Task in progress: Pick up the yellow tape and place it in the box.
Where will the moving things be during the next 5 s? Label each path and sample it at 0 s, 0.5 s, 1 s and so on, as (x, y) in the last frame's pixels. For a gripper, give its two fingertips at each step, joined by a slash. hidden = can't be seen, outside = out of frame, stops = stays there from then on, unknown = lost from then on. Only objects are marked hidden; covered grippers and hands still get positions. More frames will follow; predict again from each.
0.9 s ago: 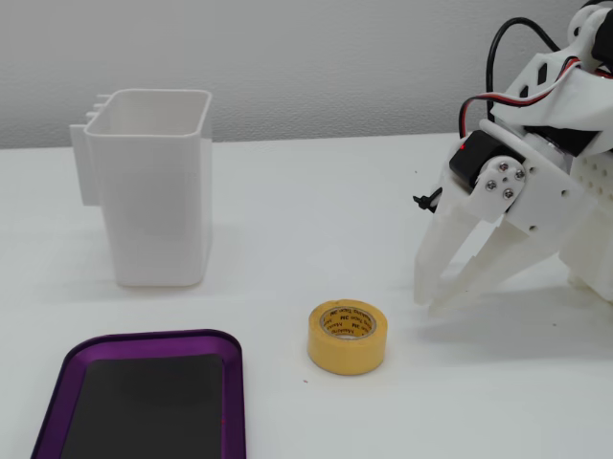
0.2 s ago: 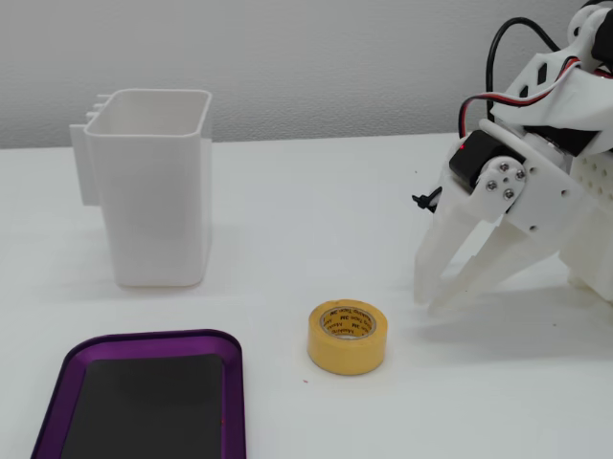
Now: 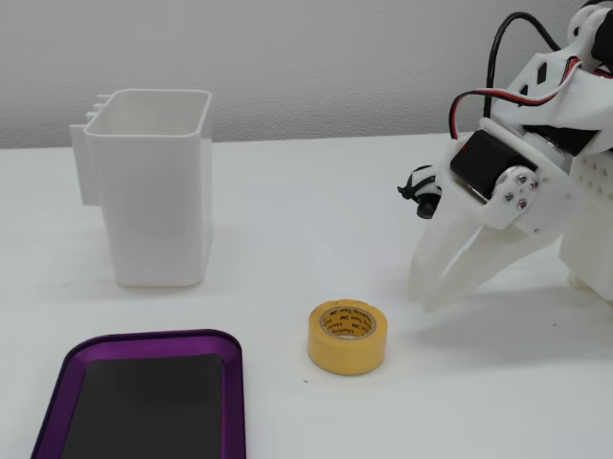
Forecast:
yellow tape roll: (348, 337) (348, 337) (348, 337) (348, 337) (356, 339) (355, 322) (288, 229) (171, 298) (148, 374) (136, 409) (121, 435)
white robot gripper: (416, 299)/(427, 309) (382, 253)/(424, 261) (371, 298)/(417, 294) (368, 321)/(410, 316) (370, 340)/(411, 336) (367, 329)/(398, 331) (303, 232)/(327, 261) (188, 307)/(216, 327) (176, 358)/(205, 368) (250, 278)/(283, 290) (338, 168)/(377, 186)

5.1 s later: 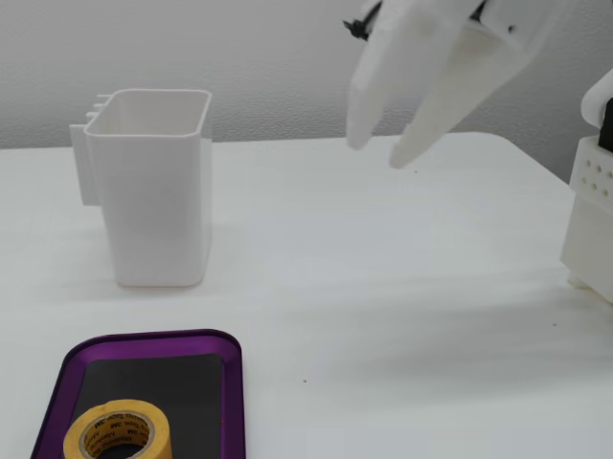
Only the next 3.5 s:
white robot gripper: (355, 146)/(396, 165) (386, 230)/(416, 251) (401, 280)/(434, 300) (429, 297)/(440, 305) stops

